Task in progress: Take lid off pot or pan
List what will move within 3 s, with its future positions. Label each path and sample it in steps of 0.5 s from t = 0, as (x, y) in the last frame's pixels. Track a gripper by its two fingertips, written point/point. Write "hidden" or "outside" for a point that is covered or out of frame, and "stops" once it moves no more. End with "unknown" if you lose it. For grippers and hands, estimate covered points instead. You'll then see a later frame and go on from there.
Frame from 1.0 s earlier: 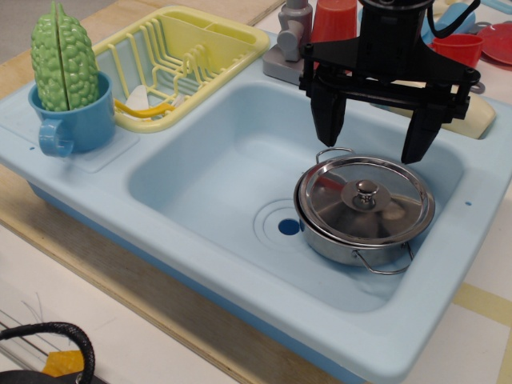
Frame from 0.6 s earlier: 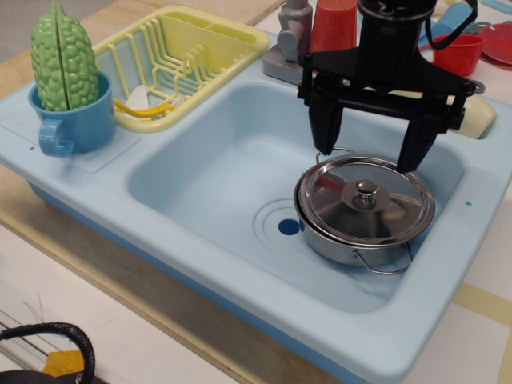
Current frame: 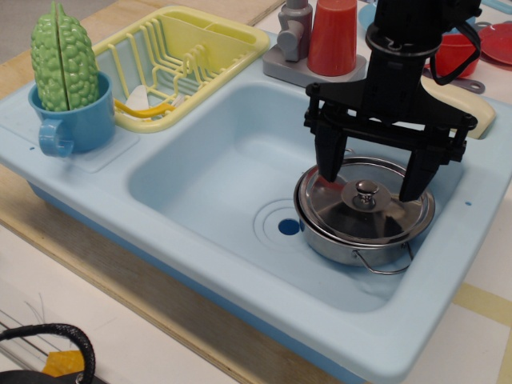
steel pot lid with knob: (366, 200) (366, 200) (366, 201) (333, 185) (300, 169) (257, 188) (226, 218)
black robot gripper: (330, 180)/(407, 200) (328, 193)/(399, 211) (353, 207)/(378, 210) (318, 192)/(346, 194) (284, 178)/(314, 178) (234, 180)/(271, 181) (193, 184)/(242, 185)

